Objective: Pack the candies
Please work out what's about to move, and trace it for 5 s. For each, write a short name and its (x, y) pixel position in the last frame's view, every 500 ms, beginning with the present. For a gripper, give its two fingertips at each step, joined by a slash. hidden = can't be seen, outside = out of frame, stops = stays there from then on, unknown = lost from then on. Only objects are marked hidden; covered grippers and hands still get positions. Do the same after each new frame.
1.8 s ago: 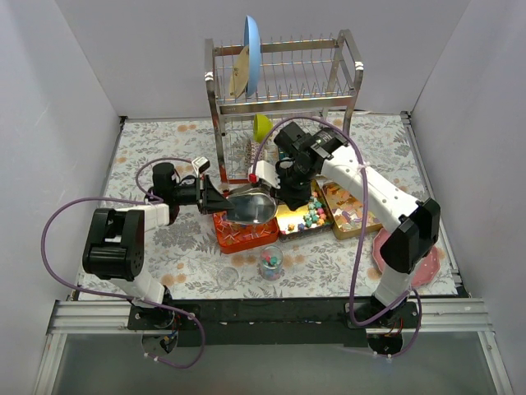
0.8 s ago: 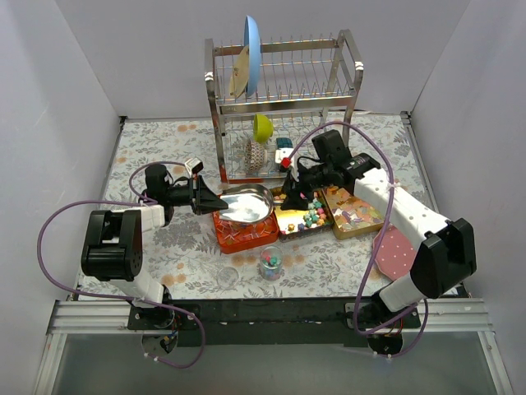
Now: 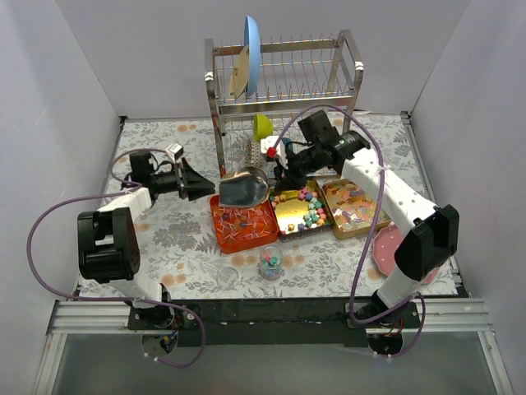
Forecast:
metal scoop: (247, 187) (263, 196) (271, 202) (262, 208) (258, 211) (261, 210) (253, 217) (247, 221) (247, 222) (246, 217) (253, 205)
robot's left gripper: (215, 190)/(215, 185) (192, 214)/(193, 213) (200, 230)/(200, 229) (210, 231)/(210, 230) (212, 231)/(213, 230) (212, 231)/(213, 230) (215, 231)/(215, 230) (218, 231)/(219, 230) (219, 226)/(219, 225) (217, 215)/(217, 215) (216, 211)/(216, 211)
robot's right gripper: (275, 189)/(275, 183) (292, 187)/(291, 181) (289, 193)/(288, 187) (284, 199)/(283, 194) (279, 205)/(277, 200) (286, 196)/(284, 190) (282, 204)/(279, 198) (276, 207)/(274, 202) (280, 217)/(278, 212) (277, 226)/(276, 221) (287, 202)/(286, 196)

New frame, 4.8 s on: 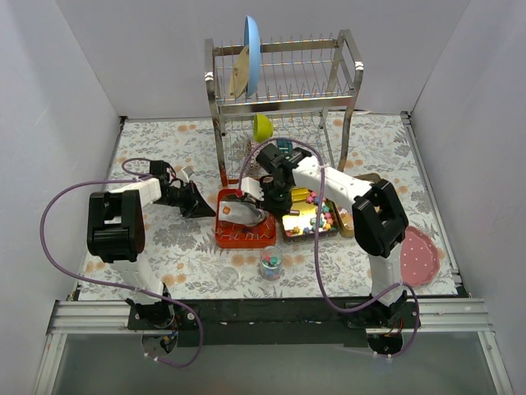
metal scoop: (246, 213) (264, 194) (289, 223) (290, 222) (289, 225) (281, 223) (256, 204) (247, 204) stops
robot's left gripper: (216, 214)/(216, 214) (214, 208)/(216, 206) (207, 199)/(209, 197) (202, 195)/(205, 193) (200, 188)/(204, 184) (205, 190)/(209, 187) (225, 200)/(227, 199) (232, 202)/(233, 201) stops
robot's right gripper: (278, 217)/(278, 212) (306, 194)/(305, 187) (331, 208)/(327, 202) (333, 203)/(329, 197) (328, 203)/(324, 197) (321, 199)/(316, 193) (296, 190)/(294, 183) (281, 195)/(279, 189) (289, 209)/(290, 188) (277, 215)/(277, 196) (276, 212)/(277, 197)

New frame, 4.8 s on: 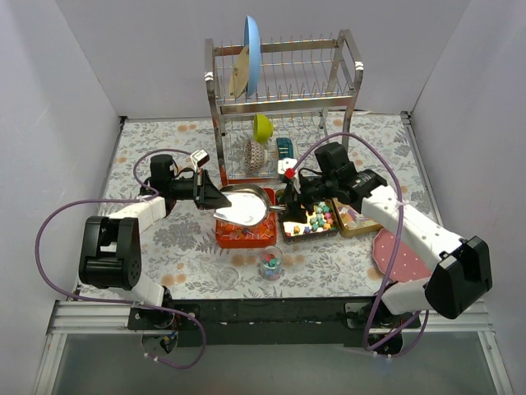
metal scoop: (246, 206) (246, 204) (246, 199) (253, 179) (279, 204) (272, 209) (261, 208) (256, 208) (255, 210) (252, 212) (249, 214)
red tin of lollipops: (246, 218) (246, 218) (246, 218) (246, 218) (246, 218) (251, 217) (254, 215) (256, 213) (255, 214) (252, 215) (251, 216)
gold tin of pastel gummies: (362, 206) (362, 206) (362, 206) (362, 206) (362, 206) (363, 205) (369, 203) stops
robot's left gripper: (233, 204)/(233, 203) (233, 202)/(233, 202) (232, 201)/(232, 201) (197, 198)/(200, 193) (198, 220)/(203, 215) (216, 219)/(221, 215) (223, 220)/(227, 216) (223, 220)/(227, 216) (222, 223)/(226, 220) (212, 215)/(215, 211) (205, 211)/(209, 208)
robot's right gripper: (278, 219)/(279, 202) (273, 209)/(274, 197) (272, 208)/(272, 202) (277, 177)/(276, 170) (293, 200)/(293, 195) (285, 207)/(286, 202) (280, 207)/(281, 202) (277, 212)/(278, 207) (274, 212)/(275, 207) stops

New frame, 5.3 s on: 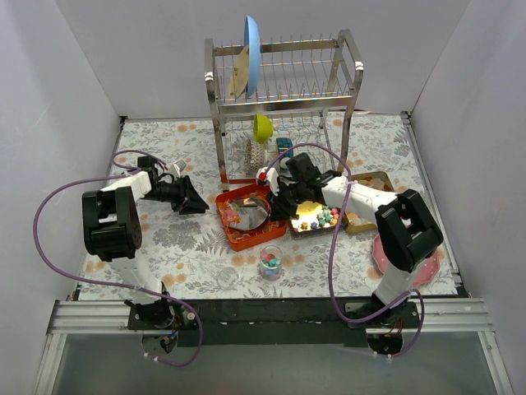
metal scoop: (248, 214) (243, 213) (240, 213) (246, 211) (256, 197) (272, 207) (288, 219) (299, 228) (298, 233) (330, 218) (366, 199)
robot's left gripper: (205, 211)/(209, 207) (205, 210)/(209, 207) (206, 210)/(209, 207) (202, 207)/(205, 204) (199, 205)/(202, 201) (194, 199)/(198, 196) (194, 198)/(197, 196) (194, 197)/(197, 194) (194, 195)/(198, 192) (193, 195)/(198, 191) (187, 194)/(193, 190)
robot's right gripper: (270, 218)/(272, 214) (262, 218)/(264, 212) (261, 218)/(263, 214) (266, 220)/(268, 216) (278, 205)/(279, 200) (310, 228)/(310, 222) (322, 232)/(321, 226) (328, 223)/(326, 217) (325, 227)/(323, 221) (340, 218)/(339, 211) (388, 215)/(393, 211)

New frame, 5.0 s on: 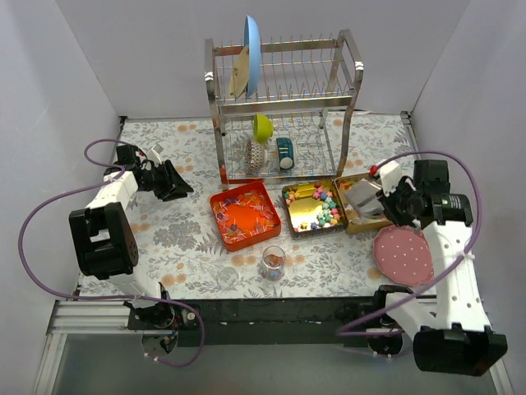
metal scoop: (367, 199) (379, 176) (381, 158) stops
robot's left gripper: (187, 194)/(193, 190) (189, 198)/(194, 194) (189, 205)/(194, 201) (187, 205)/(193, 202) (175, 199)/(185, 191) (161, 198)/(177, 182) (150, 200)/(170, 185) (149, 204)/(168, 188) (150, 201)/(168, 185) (189, 167)/(198, 160) (217, 162)/(223, 147)
robot's right gripper: (388, 215)/(393, 211) (395, 181)/(400, 179) (391, 173)/(396, 172) (382, 163)/(404, 156) (267, 221)/(265, 196) (241, 282)/(225, 259) (234, 282)/(219, 262) (237, 293)/(220, 275) (238, 282)/(225, 266) (260, 234)/(251, 212) (286, 255)/(277, 234)

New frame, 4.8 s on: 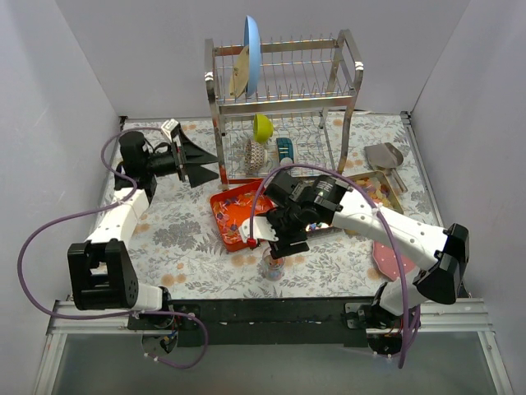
robot's left gripper: (218, 174)/(218, 158) (203, 165)/(220, 166) (194, 186)/(215, 183) (190, 190)/(211, 186) (200, 197)/(218, 200) (218, 210)/(232, 224) (254, 257)/(254, 286) (262, 262)/(268, 290) (274, 255)/(280, 283) (284, 260)/(287, 283) (285, 261)/(288, 281)
robot's right gripper: (287, 252)/(277, 230) (281, 257)/(272, 235) (279, 269)/(269, 248) (275, 268)/(267, 247) (281, 268)/(275, 246) (290, 271)/(285, 242) (313, 223)/(325, 198) (316, 212)/(332, 191) (318, 239)/(324, 216) (299, 259)/(293, 233) (293, 267)/(283, 241)

